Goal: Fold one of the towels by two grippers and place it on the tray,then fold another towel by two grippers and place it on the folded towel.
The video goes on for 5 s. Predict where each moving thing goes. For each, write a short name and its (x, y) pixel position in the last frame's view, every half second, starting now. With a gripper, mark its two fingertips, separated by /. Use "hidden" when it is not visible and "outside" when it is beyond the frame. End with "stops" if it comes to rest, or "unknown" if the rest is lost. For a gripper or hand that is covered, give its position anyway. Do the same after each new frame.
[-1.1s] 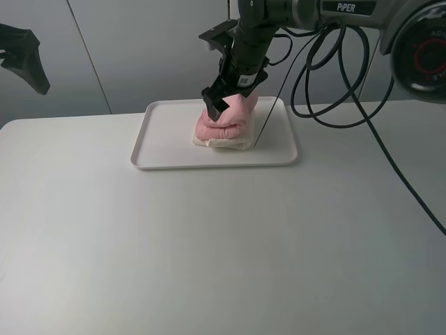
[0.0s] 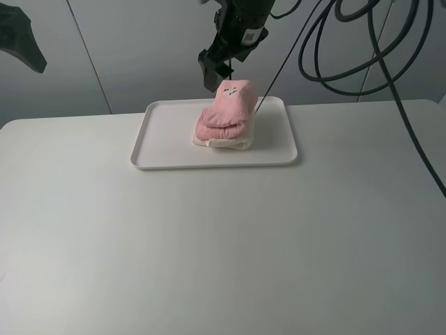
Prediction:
right gripper: (211, 91)/(242, 61) (282, 78)/(325, 51) (330, 89)/(382, 61) outside outside outside outside outside outside outside outside

